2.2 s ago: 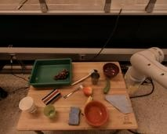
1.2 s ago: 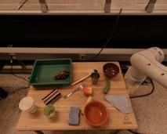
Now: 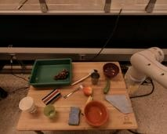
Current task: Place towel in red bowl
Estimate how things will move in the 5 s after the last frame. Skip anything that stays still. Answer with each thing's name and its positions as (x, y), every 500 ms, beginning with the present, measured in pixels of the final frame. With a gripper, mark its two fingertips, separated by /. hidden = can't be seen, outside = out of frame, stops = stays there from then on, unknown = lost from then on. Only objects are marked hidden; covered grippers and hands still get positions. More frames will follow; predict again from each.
robot's right gripper: (128, 95)/(124, 79) (128, 94)/(124, 79) (123, 99)/(118, 85) (120, 107)/(115, 93) (120, 110)/(116, 96) (119, 111)/(116, 97) (119, 111)/(116, 97) (118, 108)/(117, 100) (118, 105)/(118, 102) (120, 106)/(119, 98) (121, 108)/(119, 92)

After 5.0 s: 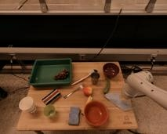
blue-grey towel: (120, 101) (120, 101) (120, 101) (120, 101) (120, 101) (119, 102) (118, 102) (119, 99) (117, 96) (112, 97) (104, 103)
robot's right gripper: (121, 108)/(119, 92) (121, 108)/(118, 91) (119, 108)/(117, 92) (118, 109)/(116, 93) (117, 106)/(116, 97) (117, 102)/(117, 101) (117, 102)/(117, 101) (117, 100)/(117, 99) (119, 95)/(119, 94) (111, 98)/(110, 97) (104, 104)/(104, 103)

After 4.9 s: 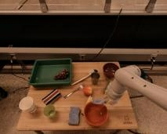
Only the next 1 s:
blue-grey towel: (105, 102) (99, 107) (96, 110)
robot's right gripper: (105, 103)/(105, 101) (102, 113)/(98, 104) (101, 120)/(92, 101)

